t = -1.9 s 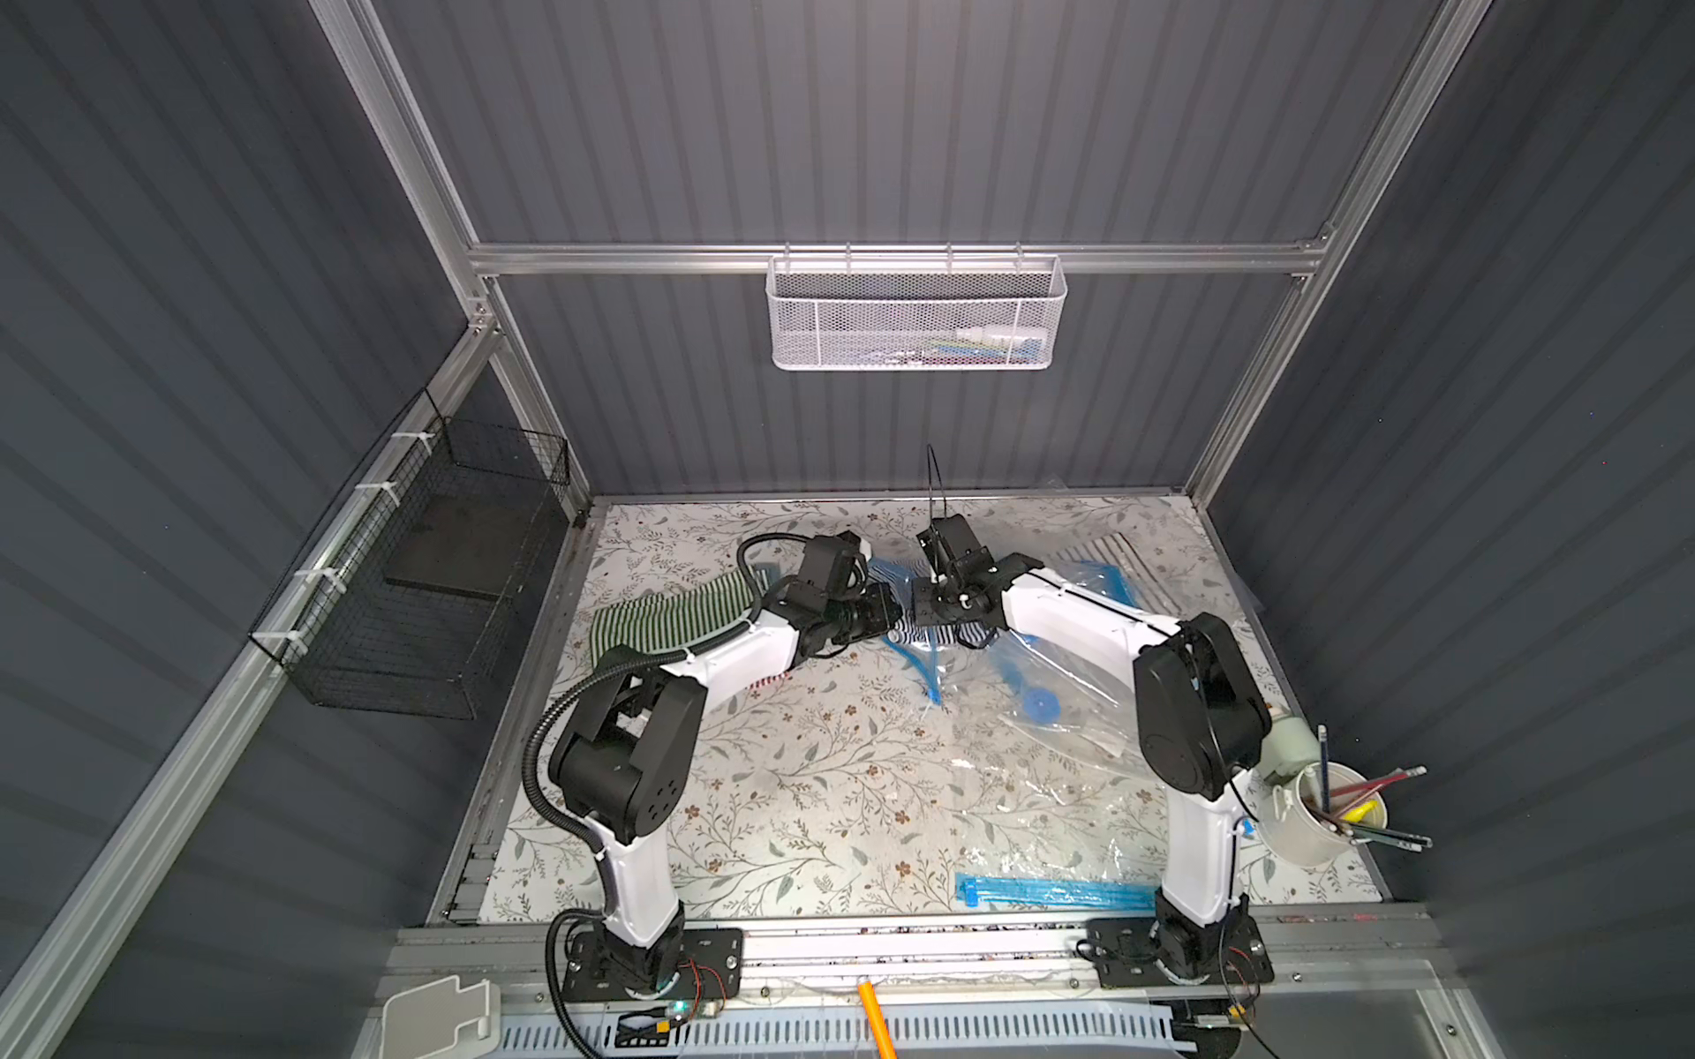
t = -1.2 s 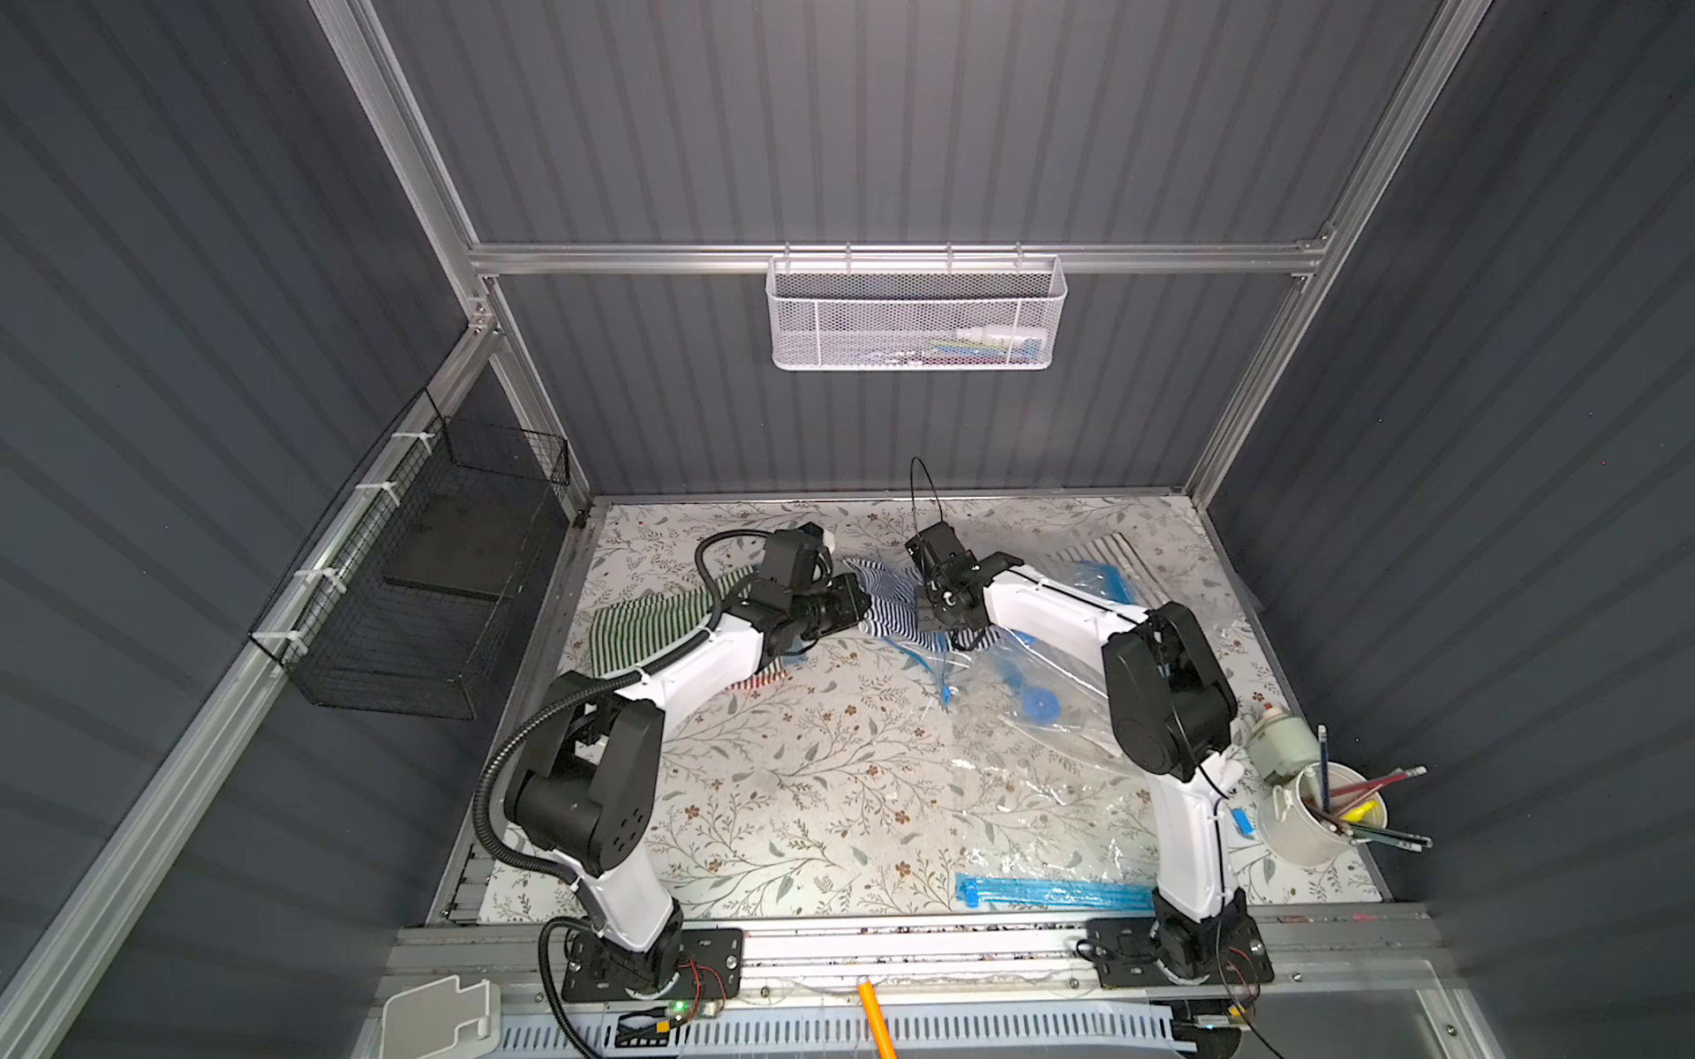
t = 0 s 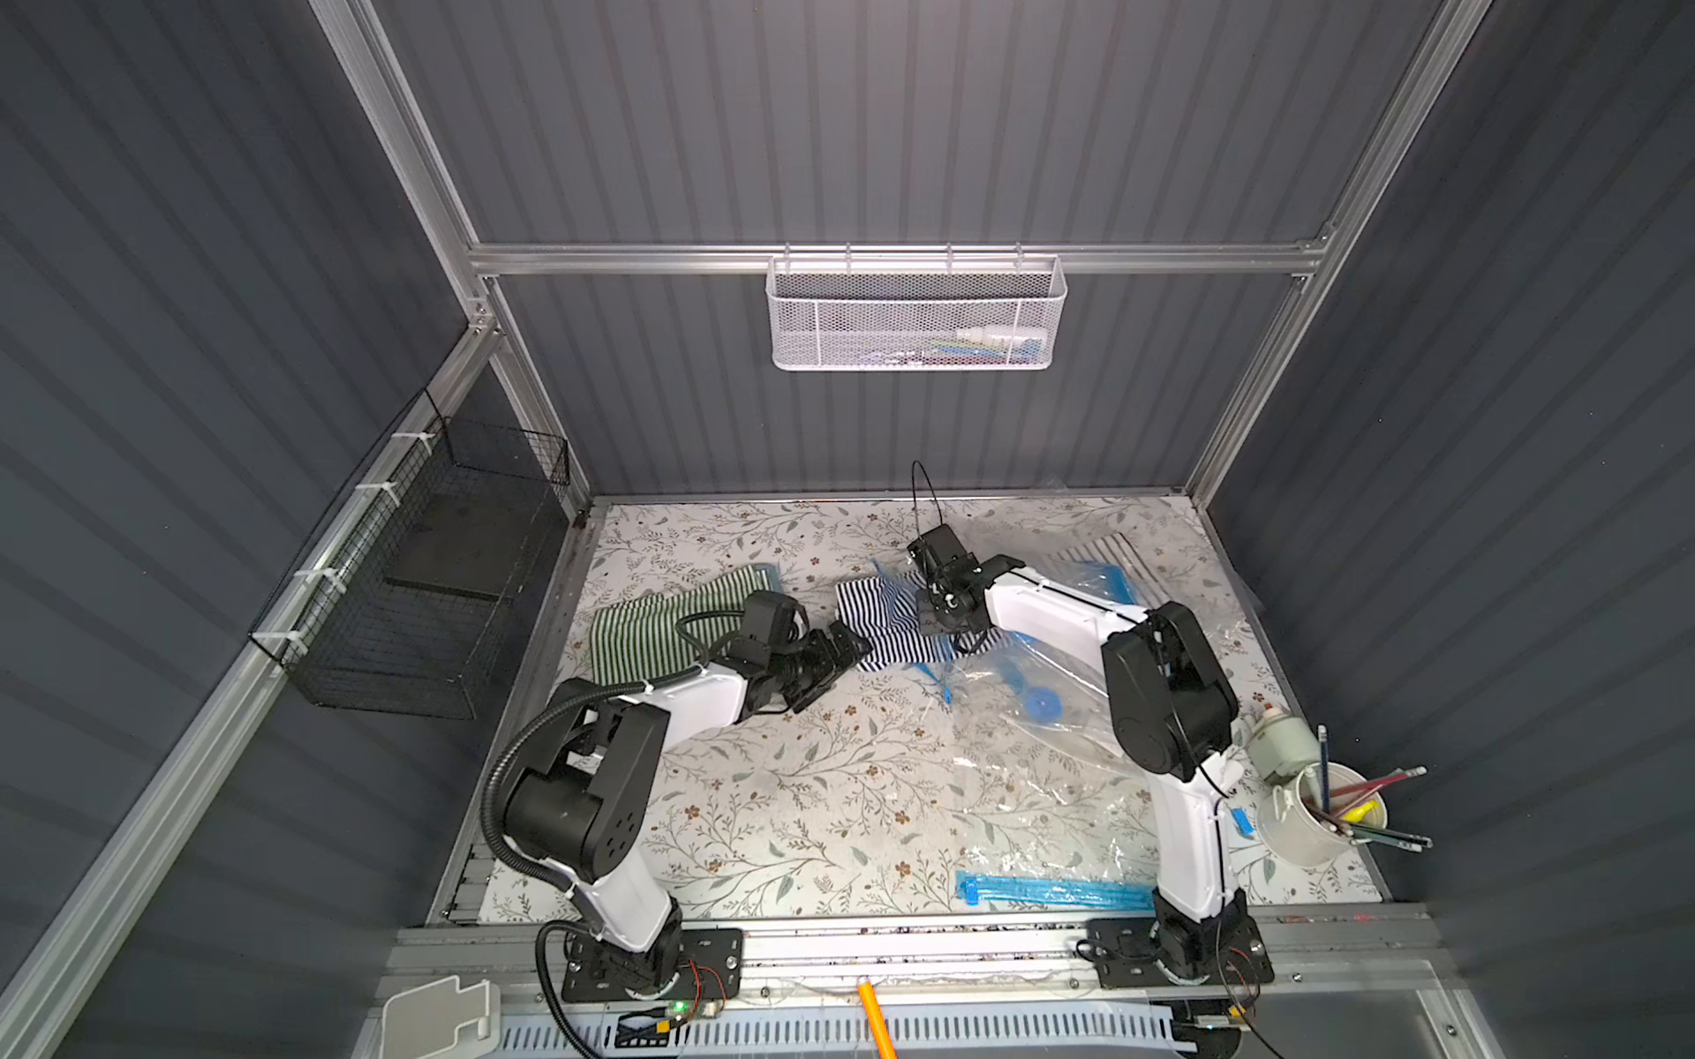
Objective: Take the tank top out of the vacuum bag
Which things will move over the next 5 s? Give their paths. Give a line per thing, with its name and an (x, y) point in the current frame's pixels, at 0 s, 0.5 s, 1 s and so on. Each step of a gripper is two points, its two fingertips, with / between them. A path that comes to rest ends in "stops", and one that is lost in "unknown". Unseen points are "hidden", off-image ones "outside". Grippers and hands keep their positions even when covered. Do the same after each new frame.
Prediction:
navy striped tank top: (916, 622) (914, 622) (911, 617) (908, 612) (877, 608) (839, 610) (790, 619) (777, 607) (769, 604) (752, 602) (736, 600)
robot's left gripper: (833, 680)/(872, 647) (848, 674)/(872, 633) (870, 660)/(875, 652) (857, 613)/(859, 612) (807, 609)/(809, 608) (763, 596)/(765, 595) (715, 589)/(717, 588) (722, 546)/(724, 545) (712, 544)/(714, 543) (673, 553)/(675, 552) (659, 538)/(661, 537)

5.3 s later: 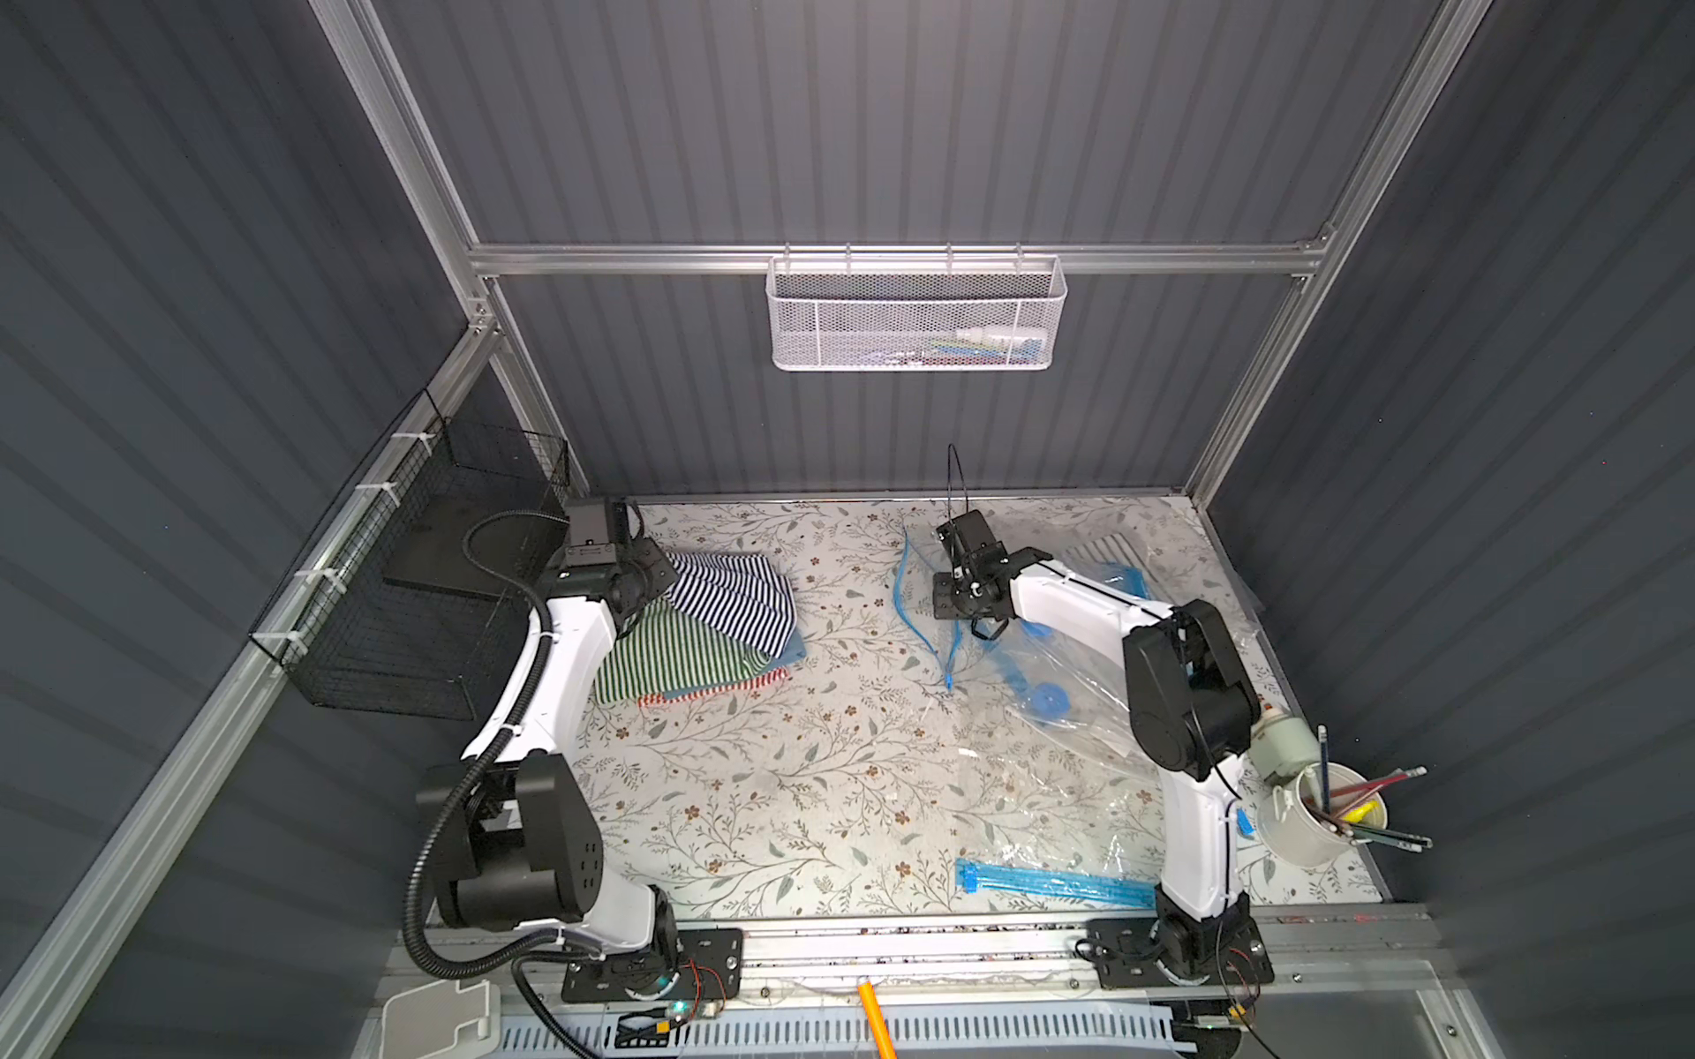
navy striped tank top: (726, 598) (721, 610) (716, 622) (710, 631) stops
clear vacuum bag with blue zip: (1046, 657) (1047, 657) (1048, 657) (1062, 654) (1111, 649) (1147, 649) stops
empty clear vacuum bag with blue zip: (1065, 797) (1065, 796) (1065, 795) (1072, 790) (1101, 776) (1118, 770) stops
robot's left gripper: (648, 570)/(650, 569) (626, 606)/(628, 605) (583, 647)/(642, 609) (663, 620)/(724, 593) (723, 607)/(780, 585) (766, 604)/(821, 586) (792, 602)/(845, 586) (792, 599)/(846, 583) (769, 596)/(825, 578) (770, 603)/(825, 585) (823, 616)/(874, 602)
robot's right gripper: (952, 601)/(953, 601) (951, 601)/(952, 601) (951, 601)/(952, 601) (969, 605)/(970, 604) (1047, 619)/(1048, 619) (1110, 649)/(1116, 650) (1074, 632)/(1131, 638) (1008, 581)/(1061, 580) (932, 621)/(954, 616) (961, 641)/(989, 634) (1024, 632)/(1050, 629)

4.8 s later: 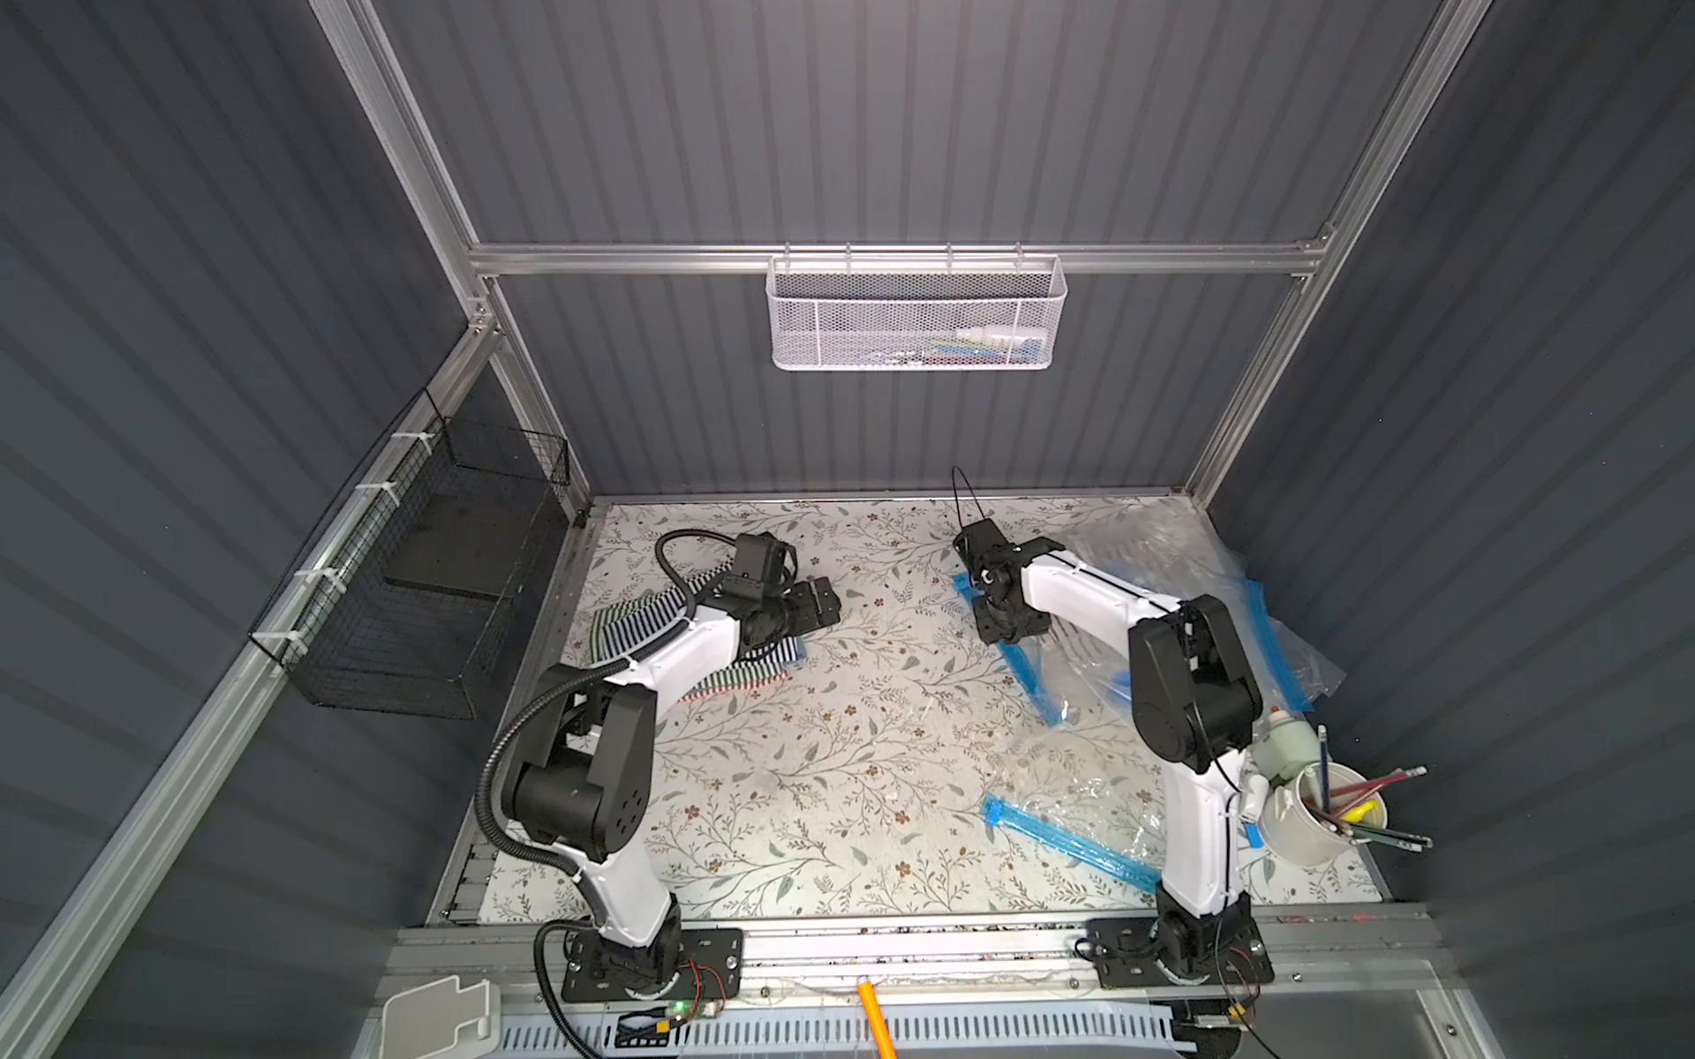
robot's left gripper: (788, 617)/(842, 600) (879, 611)/(931, 601) (945, 606)/(992, 602) (986, 602)/(1015, 605) (996, 605)/(996, 605) (982, 603)/(982, 603) (933, 590)/(982, 580) (977, 587)/(1014, 569) (991, 585)/(1015, 567) (1009, 590)/(1009, 590) (961, 602)/(961, 602)
robot's right gripper: (998, 632)/(1028, 626) (1053, 639)/(1054, 639) (1059, 639)/(1060, 640) (1062, 631)/(1063, 631) (1063, 632)/(1064, 632) (1062, 632)/(1063, 632) (1059, 632)/(1061, 633) (1056, 633)/(1057, 633) (1054, 635)/(1055, 636) (1054, 636)/(1056, 636) (1067, 632)/(1068, 632)

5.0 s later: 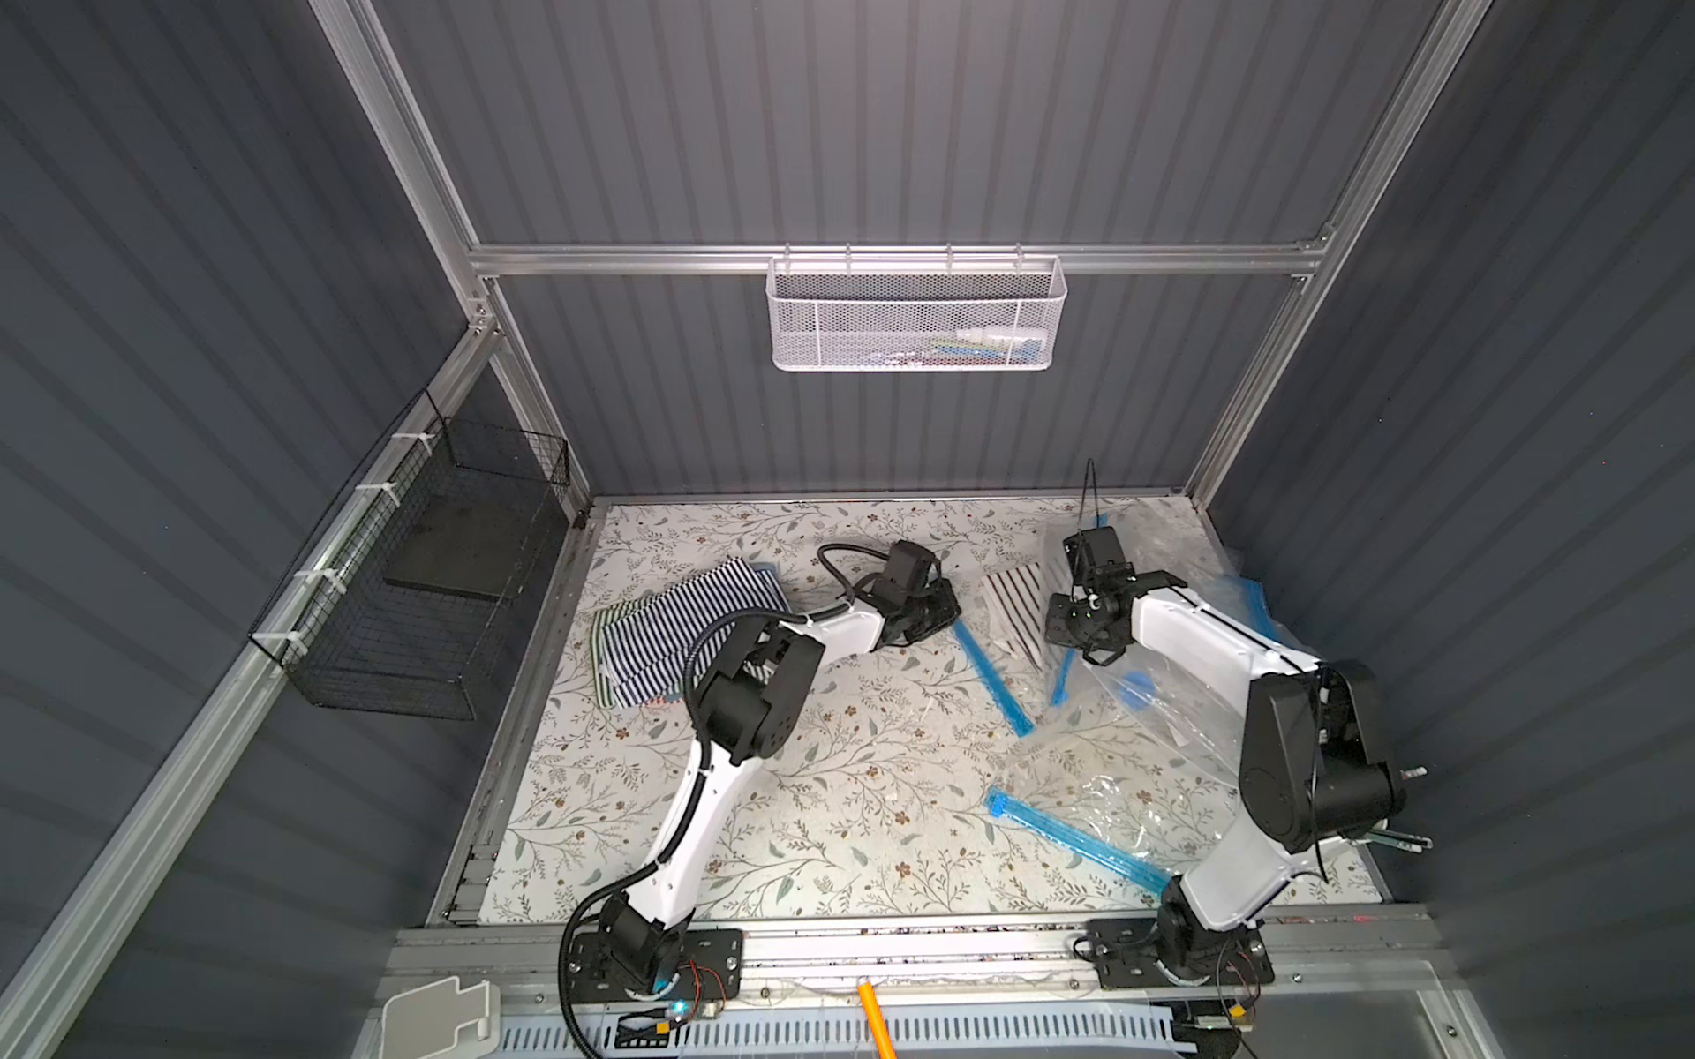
white tank top with black stripes: (1070, 593) (1021, 589) (983, 585) stops
clear vacuum bag with blue zip: (1163, 641) (1132, 639) (1105, 633) (1096, 612) stops
clear vacuum bag with blue zip: (1078, 614) (1037, 610) (1004, 606) stops
robot's left gripper: (960, 602)/(961, 602) (870, 596)/(870, 596) (886, 601)/(887, 600) (887, 599)/(888, 599) (887, 600)/(887, 599) (887, 600)/(887, 600) (889, 600)/(889, 600) (889, 600)/(889, 600) (889, 599)/(889, 599) (891, 600)/(892, 600) (896, 611)/(896, 611)
robot's right gripper: (1067, 632)/(1068, 632) (1009, 599)/(1053, 596) (933, 615)/(965, 600) (908, 675)/(932, 657) (923, 670)/(944, 654) (919, 677)/(940, 660) (928, 688)/(944, 674) (926, 686)/(944, 672) (926, 679)/(945, 665) stops

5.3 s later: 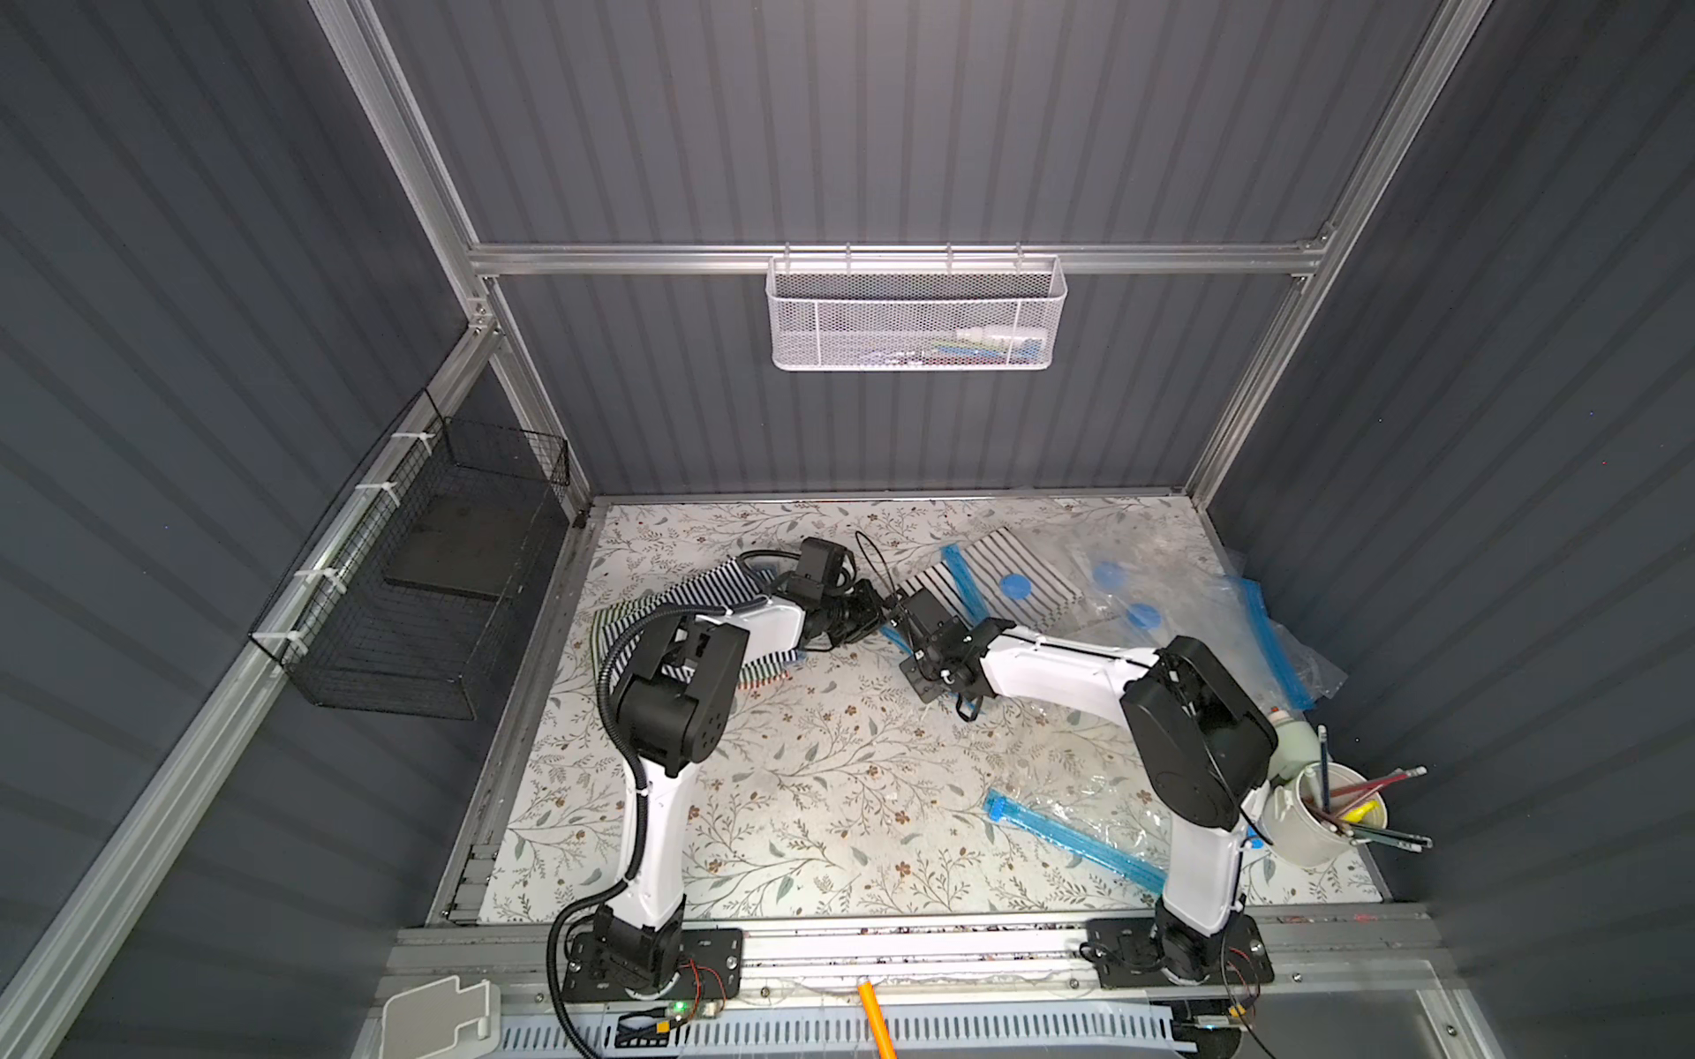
robot's left gripper: (891, 615)/(900, 608) (856, 613)/(899, 590) (847, 639)/(888, 618) (883, 635)/(916, 614) (891, 619)/(921, 604) (894, 628)/(912, 620) (897, 634)/(897, 634) (868, 634)/(879, 631) (855, 619)/(879, 612) (892, 633)/(901, 629) (888, 636)/(911, 627)
robot's right gripper: (932, 661)/(933, 660) (942, 633)/(943, 632) (939, 628)/(940, 628) (924, 632)/(925, 632) (922, 633)/(923, 632) (923, 637)/(924, 637) (941, 610)/(942, 610) (937, 609)/(938, 609) (923, 610)/(924, 610) stops

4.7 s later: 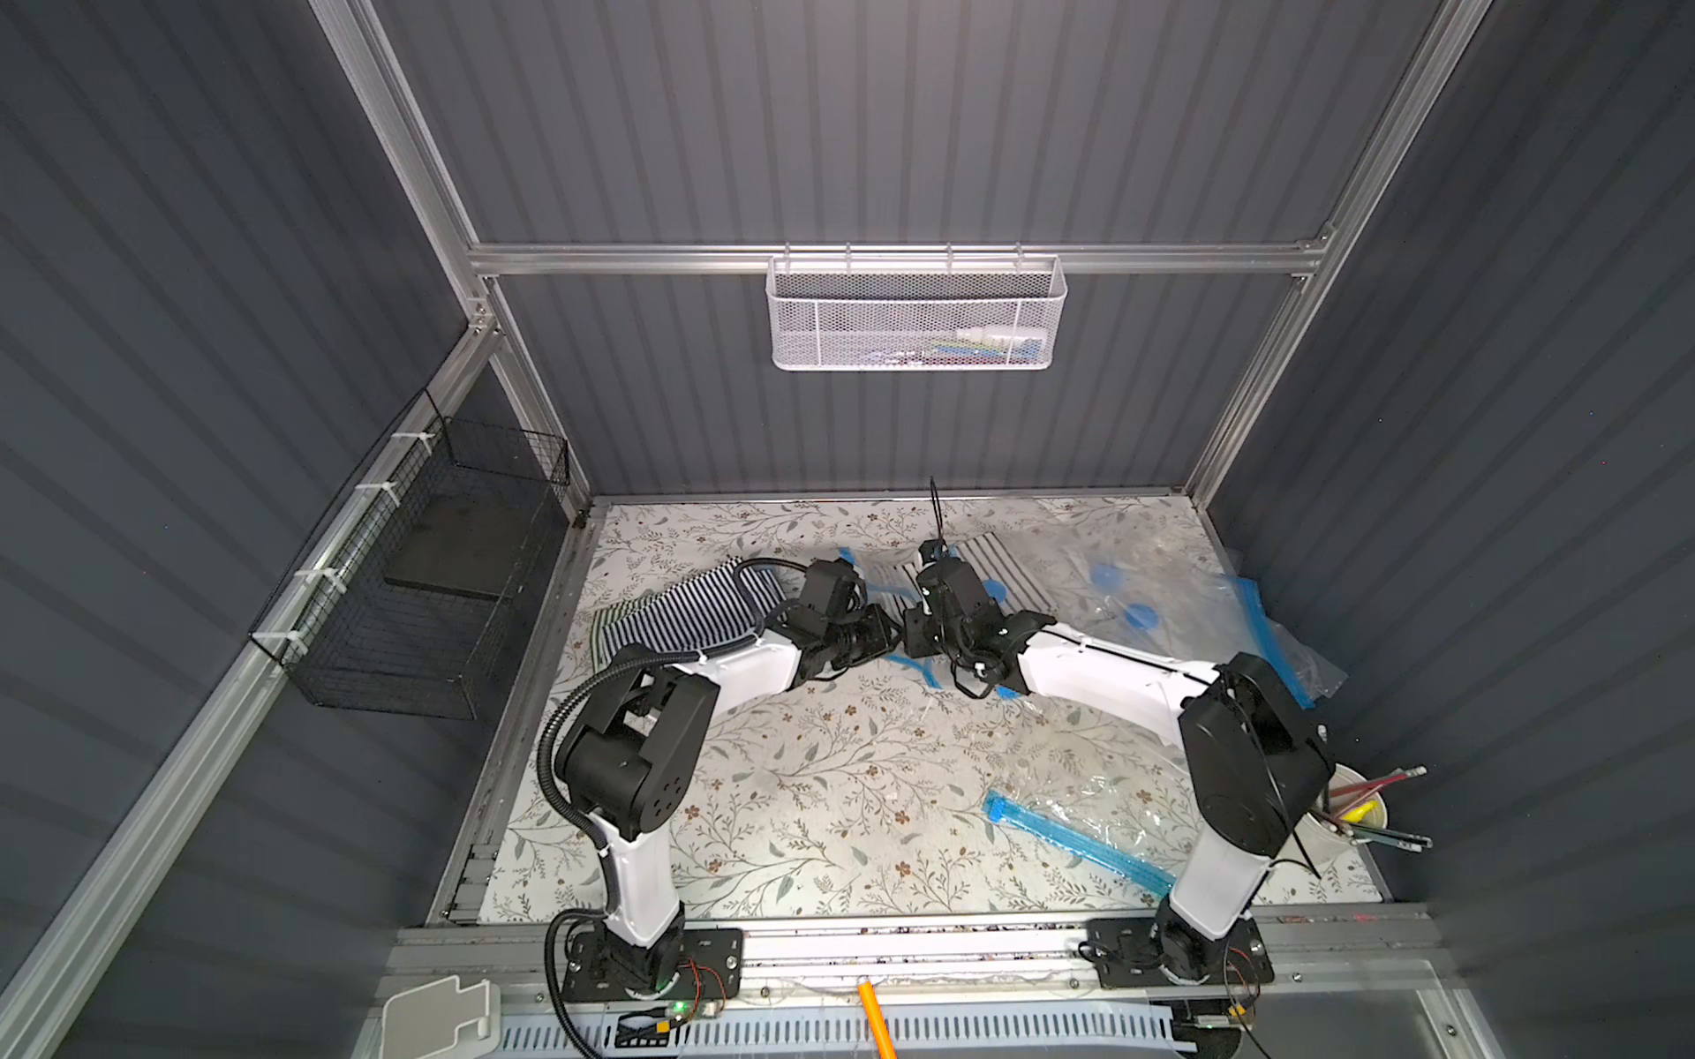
white tank top with black stripes: (967, 588) (967, 588) (967, 588) (969, 587) (971, 585) (972, 585) (948, 596) (915, 613) (886, 623) stops
robot's left gripper: (891, 634)/(905, 628) (885, 643)/(914, 630) (893, 652)/(920, 635) (905, 646)/(927, 628) (917, 634)/(925, 627) (915, 633)/(916, 633) (898, 629)/(899, 629) (861, 638)/(862, 637) (804, 627)/(804, 627) (808, 612)/(809, 612) (802, 593)/(803, 593)
robot's right gripper: (914, 617)/(914, 616) (911, 617)/(912, 617) (909, 617)/(910, 617) (909, 616)/(909, 616) (913, 617)/(914, 617) (919, 618)/(921, 618) (917, 631)/(918, 630) (922, 632)/(923, 632) (935, 631)/(936, 631) (972, 632)/(973, 633) (1013, 628)/(1014, 628)

